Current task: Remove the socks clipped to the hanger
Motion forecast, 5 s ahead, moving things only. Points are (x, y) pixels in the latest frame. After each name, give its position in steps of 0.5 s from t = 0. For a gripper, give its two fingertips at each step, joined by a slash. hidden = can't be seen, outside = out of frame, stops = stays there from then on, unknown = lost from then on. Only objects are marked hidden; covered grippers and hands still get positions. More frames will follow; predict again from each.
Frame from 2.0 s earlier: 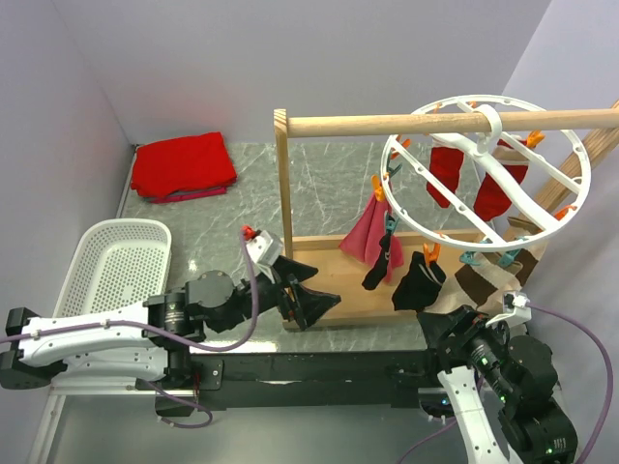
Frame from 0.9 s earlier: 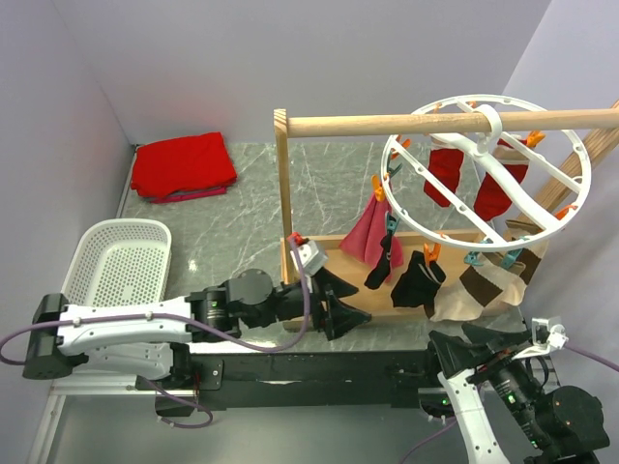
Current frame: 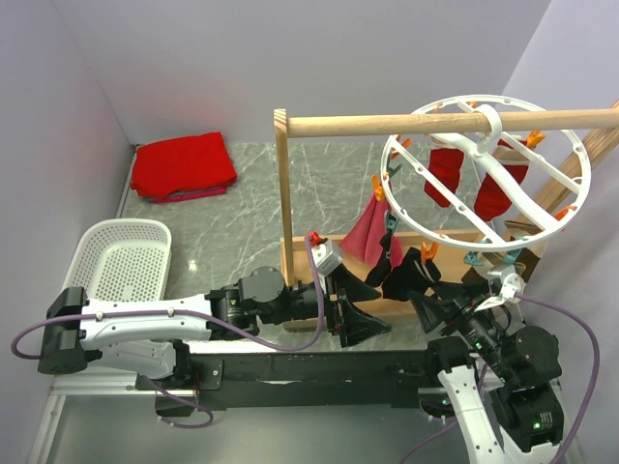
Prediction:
black sock with tan stripes: (410, 277) (412, 281) (411, 292) (416, 302) (413, 311) (415, 316) (419, 314) (421, 300) (427, 300) (427, 304) (418, 311)
robot's left gripper: (380, 296)/(391, 327) (382, 296)/(392, 327) (384, 297)/(395, 328) (407, 300)/(420, 327) (414, 322)/(414, 323) (419, 334)/(419, 335) (421, 338)/(421, 338) (414, 325)/(423, 349) (408, 239)/(430, 254) (415, 265)/(445, 283) (427, 241)/(453, 251)
robot's right gripper: (410, 291)/(431, 280) (412, 283)/(425, 277) (419, 284)/(419, 284) (418, 295)/(418, 295) (420, 313)/(434, 298) (429, 302)/(450, 289) (420, 311)/(435, 302) (423, 308)/(423, 308) stops

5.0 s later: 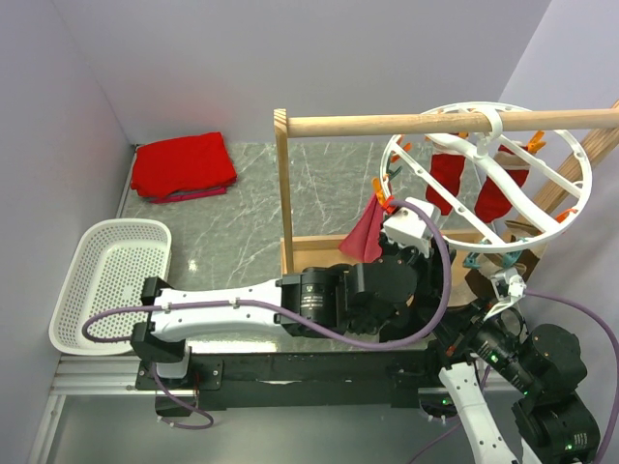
black sock with tan stripes: (418, 311) (420, 311) (415, 322) (407, 341) (409, 338) (411, 327) (401, 320) (323, 307) (250, 276) (205, 230) (134, 263)
robot's left gripper: (427, 241)/(453, 251) (436, 242)/(443, 245) (438, 245)/(440, 246) (433, 244)/(448, 251) (395, 273)/(422, 308) (381, 328)/(393, 368) (395, 339)/(396, 340) (340, 307)/(340, 308) (260, 264)/(260, 264) (196, 205)/(196, 205) (109, 253)/(121, 229)
robot's right gripper: (421, 308)/(421, 308) (422, 308)/(422, 308) (419, 311)/(419, 311) (412, 329)/(412, 329) (413, 328)/(413, 328) (404, 329)/(404, 329) (402, 331)/(404, 329) (398, 332)/(416, 318) stops

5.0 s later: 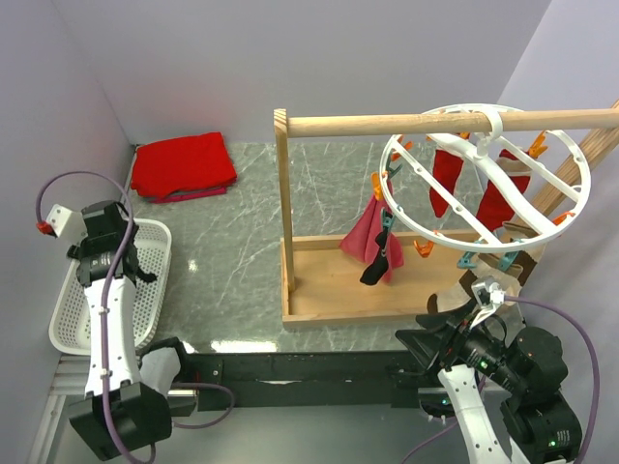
black sock with tan stripes: (375, 262) (375, 262) (375, 262) (375, 262) (375, 262) (376, 262) (377, 263) (383, 269) (391, 276) (401, 279) (404, 281)
robot's left gripper: (109, 253)/(121, 229) (115, 252)/(130, 218) (167, 226)/(180, 206) (233, 226)/(246, 228) (253, 261)/(254, 289) (316, 290)/(318, 317) (357, 258)/(384, 278) (378, 257)/(390, 265) (399, 273)/(399, 273) (408, 285)/(408, 285) (414, 293)/(414, 294)
robot's right gripper: (398, 331)/(417, 317) (398, 331)/(417, 317) (398, 331)/(417, 317) (396, 327)/(415, 313) (397, 326)/(416, 313) (396, 324)/(415, 311) (397, 324)/(416, 312) (397, 327)/(416, 314) (397, 324)/(415, 312) (394, 315)/(410, 303) (398, 305)/(402, 302)

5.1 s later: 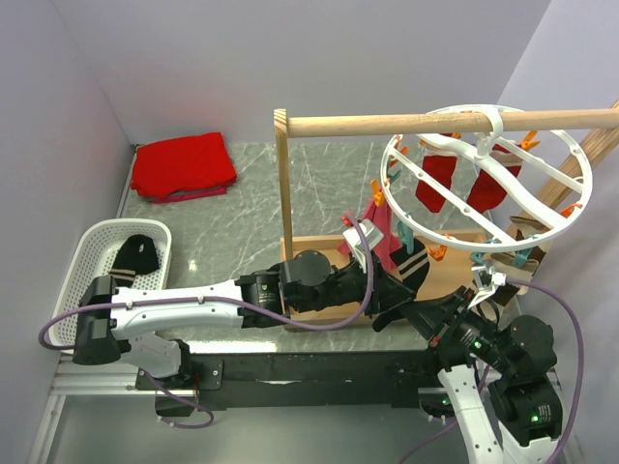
black sock with tan stripes: (404, 281) (399, 290) (400, 293) (400, 294) (397, 308) (393, 324) (387, 331) (382, 327) (368, 328) (320, 310) (266, 274)
brown and beige striped sock: (486, 282) (477, 284) (480, 283) (478, 285) stops
robot's left gripper: (414, 293)/(415, 295) (379, 260)/(402, 278) (392, 221)/(422, 236) (395, 228)/(419, 240) (402, 227)/(410, 231) (382, 235)/(414, 255) (363, 289)/(374, 324) (380, 321)/(391, 344) (377, 329)/(377, 329) (320, 295)/(320, 295) (271, 260)/(271, 260)
robot's right gripper: (400, 304)/(400, 304) (401, 306)/(401, 306) (401, 306)/(401, 306) (402, 308)/(402, 308) (402, 310)/(402, 310) (399, 318)/(399, 318) (395, 321)/(395, 321) (394, 321)/(394, 321) (391, 325)/(398, 318) (390, 324)/(401, 314) (389, 322)/(401, 312)

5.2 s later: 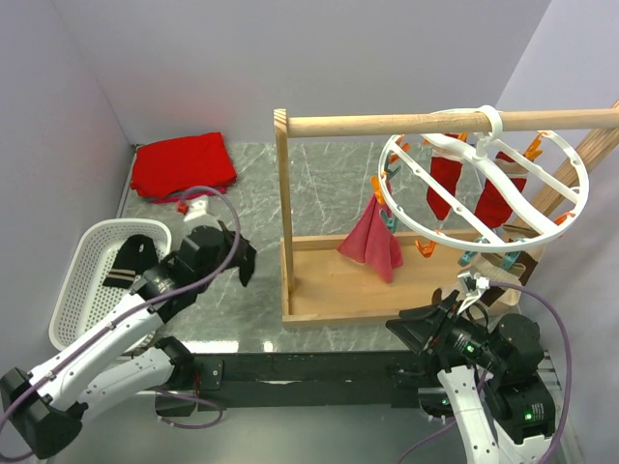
black sock with tan stripes: (244, 259) (178, 242) (139, 265) (123, 275) stops
brown and beige striped sock: (476, 287) (475, 287) (474, 287) (474, 287) (474, 287) (475, 287) (474, 288) (474, 289) (474, 290) (466, 283) (443, 276)
robot's left gripper: (245, 243)/(245, 243) (163, 229)/(163, 228) (96, 258)/(105, 229) (130, 241)/(143, 209) (206, 229)/(226, 214) (248, 241)/(254, 253) (321, 285)/(328, 307) (389, 302)/(414, 336) (446, 302)/(473, 338) (450, 304)/(452, 306) (404, 293)/(406, 294)
robot's right gripper: (389, 321)/(401, 312) (389, 322)/(402, 312) (390, 325)/(402, 314) (390, 325)/(403, 314) (390, 323)/(404, 313) (392, 321)/(405, 312) (396, 324)/(411, 314) (421, 332)/(440, 322) (451, 330)/(473, 324) (447, 332)/(469, 326) (433, 317)/(455, 310)

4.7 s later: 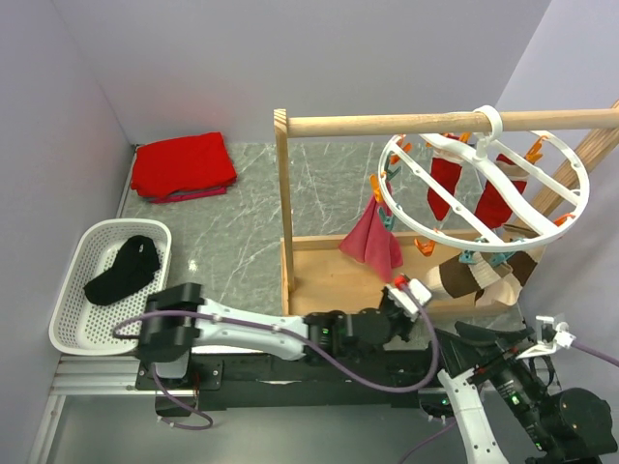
brown and beige striped sock: (458, 276) (430, 276) (420, 279) (411, 284) (357, 289) (303, 295) (239, 252) (176, 240) (139, 261) (138, 284) (138, 284)
robot's left gripper: (426, 299)/(427, 300) (390, 298)/(391, 300) (381, 302)/(383, 304) (384, 308)/(385, 309) (371, 312)/(373, 314) (314, 302)/(314, 302) (240, 240)/(240, 240) (167, 204)/(167, 203) (110, 236)/(112, 232) (113, 245)/(122, 210) (157, 209)/(173, 184)
robot's right gripper: (436, 328)/(457, 321) (438, 292)/(463, 288) (455, 268)/(479, 262) (451, 250)/(469, 245) (451, 247)/(460, 244) (444, 249)/(452, 247) stops

